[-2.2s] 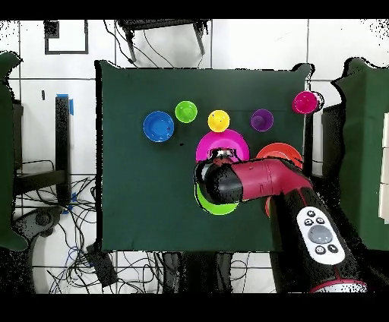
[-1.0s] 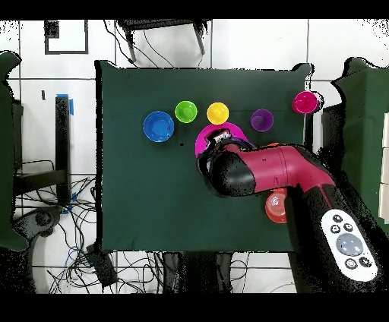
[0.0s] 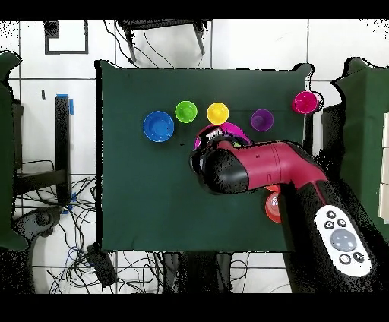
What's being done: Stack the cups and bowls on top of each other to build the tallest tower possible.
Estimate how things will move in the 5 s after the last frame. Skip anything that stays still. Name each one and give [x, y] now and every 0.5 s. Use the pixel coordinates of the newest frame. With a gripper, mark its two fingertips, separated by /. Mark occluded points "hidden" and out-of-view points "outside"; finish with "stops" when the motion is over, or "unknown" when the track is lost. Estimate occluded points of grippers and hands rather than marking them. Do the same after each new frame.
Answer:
green bowl: [224, 162] [218, 176] [209, 191] [217, 199] [226, 206] [228, 204] [233, 195] [232, 191] [226, 191] [226, 187] [226, 184]
purple bowl: [226, 158] [222, 168] [216, 178] [222, 188] [231, 194] [236, 193] [239, 185] [237, 181] [232, 181] [231, 179] [231, 175]
pink bowl: [221, 148] [222, 148] [222, 147] [223, 147] [223, 147] [223, 147] [223, 147] [222, 145] [221, 142] [221, 139] [220, 138]
yellow cup: [218, 114] [218, 114] [218, 113] [218, 112] [218, 112] [218, 112] [218, 112] [217, 110] [216, 106] [216, 103] [216, 102]
robot gripper: [211, 139]/[215, 145] [202, 149]/[207, 155] [202, 158]/[206, 164] [211, 166]/[214, 172] [223, 171]/[224, 178] [230, 168]/[229, 175] [237, 161]/[235, 168] [237, 158]/[235, 166] [233, 158]/[231, 165] [232, 156]/[231, 163] [233, 152]/[231, 159]

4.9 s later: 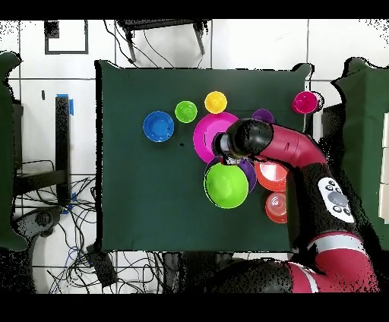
green bowl: [226, 185] [227, 180] [231, 173] [232, 171] [230, 167] [219, 158] [208, 152] [207, 150] [212, 150] [215, 149] [218, 146]
purple bowl: [231, 177] [231, 172] [232, 164] [231, 162] [229, 158] [220, 148] [211, 143] [211, 142] [216, 143] [220, 143] [222, 139]
robot gripper: [233, 154]/[231, 161] [233, 148]/[231, 155] [235, 140]/[233, 147] [234, 137]/[233, 145] [232, 133]/[230, 140] [225, 123]/[223, 130] [220, 118]/[218, 126] [223, 117]/[221, 125] [232, 119]/[229, 126] [235, 119]/[232, 126] [237, 116]/[234, 122]

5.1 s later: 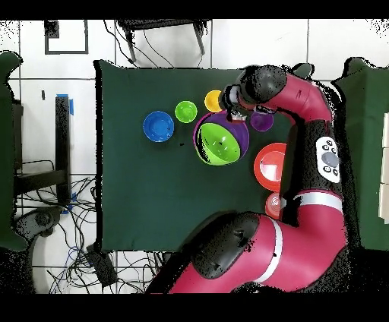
robot gripper: [238, 114]/[235, 121] [240, 110]/[237, 117] [241, 110]/[238, 116] [241, 110]/[237, 117] [240, 111]/[237, 117] [242, 108]/[237, 118] [245, 101]/[240, 113] [249, 93]/[246, 106] [250, 93]/[247, 106] [245, 100]/[241, 114] [238, 107]/[234, 121]

